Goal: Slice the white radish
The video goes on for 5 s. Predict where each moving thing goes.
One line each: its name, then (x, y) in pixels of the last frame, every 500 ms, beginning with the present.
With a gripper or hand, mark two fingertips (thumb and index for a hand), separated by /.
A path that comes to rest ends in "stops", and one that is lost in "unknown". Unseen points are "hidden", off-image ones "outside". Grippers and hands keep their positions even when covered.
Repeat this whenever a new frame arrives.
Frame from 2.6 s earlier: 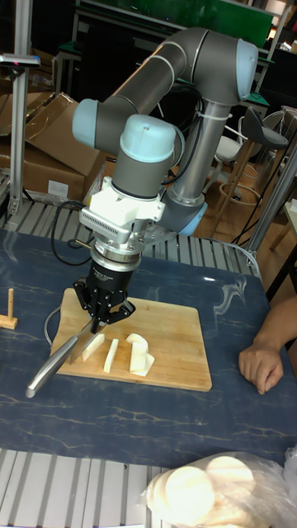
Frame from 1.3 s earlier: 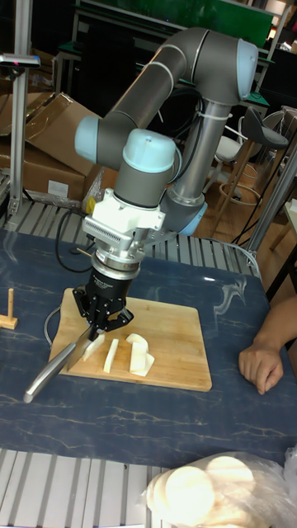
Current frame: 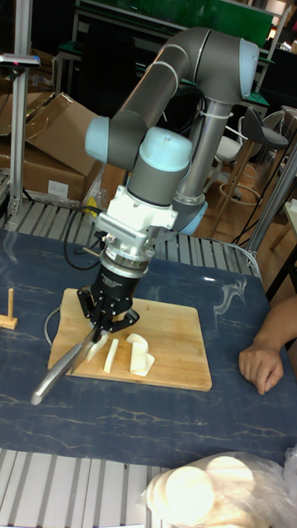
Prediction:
steel kitchen knife: (69, 363) (80, 360) (94, 357) (104, 356) (107, 358) (111, 361) (113, 354) (115, 346) (115, 345) (115, 344) (113, 342)
black two-finger gripper: (95, 332)/(102, 335) (100, 327)/(107, 329) (107, 320)/(115, 322) (109, 316)/(118, 318) (106, 317)/(115, 319) (103, 319)/(112, 320) (105, 312)/(114, 314) (109, 304)/(118, 305) (108, 303)/(118, 305) (108, 302)/(117, 303) (107, 300)/(116, 301)
human hand: (267, 389)/(261, 393) (267, 389)/(261, 394) (266, 390)/(260, 394) (270, 393)/(265, 396) (282, 399)/(277, 399) (294, 405)/(290, 401) outside outside outside outside outside

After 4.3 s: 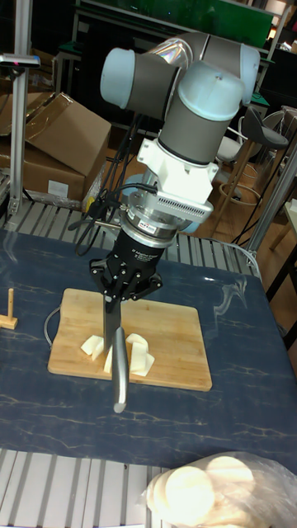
steel kitchen knife: (115, 344) (114, 343) (113, 341) (81, 321) (87, 318) (111, 321) (131, 324) (135, 327) (134, 329) (133, 332) (115, 331)
black two-finger gripper: (108, 302)/(117, 304) (107, 301)/(117, 302) (106, 299)/(116, 300) (74, 279)/(84, 281) (82, 276)/(92, 278) (108, 279)/(118, 281) (128, 282)/(138, 284) (126, 284)/(135, 286) (126, 286)/(136, 288) (126, 288)/(136, 290) (112, 287)/(122, 289)
human hand: outside outside outside outside outside outside (263, 352)/(259, 357) (258, 358)/(254, 362) (261, 360)/(257, 364) (263, 362)/(259, 366) (265, 365)/(261, 368)

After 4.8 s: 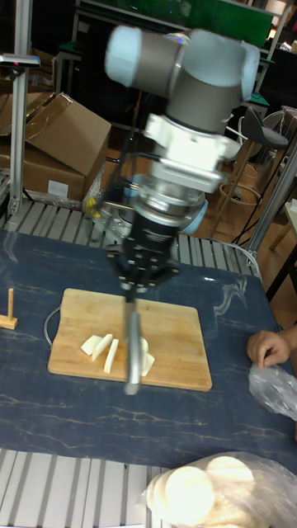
steel kitchen knife: (132, 334) (88, 327) (44, 319) (9, 313) hidden hidden hidden hidden hidden hidden hidden
empty clear plastic bag: (274, 392) (274, 392) (274, 392) (274, 392) (274, 392) (274, 392) (273, 396) (273, 400) (274, 412) (277, 425) (277, 428)
black two-finger gripper: (127, 290)/(137, 292) (90, 283)/(101, 285) (54, 276)/(64, 279) (25, 271)/(35, 274) outside outside outside outside outside outside outside
human hand: (265, 364)/(261, 367) (265, 366)/(260, 368) (264, 368)/(260, 370) (264, 369)/(259, 371) (264, 370)/(259, 370) (263, 370)/(259, 369) (266, 367)/(260, 368) (270, 364)/(263, 367) (280, 382)/(272, 382) (291, 405)/(284, 401) (294, 409)/(287, 405)

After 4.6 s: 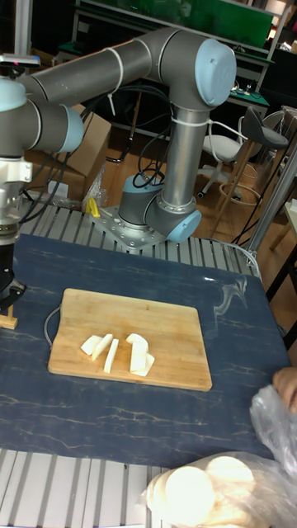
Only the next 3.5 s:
black two-finger gripper: outside outside outside outside outside (0, 310)/(5, 313) (0, 298)/(3, 301) (0, 279)/(1, 281)

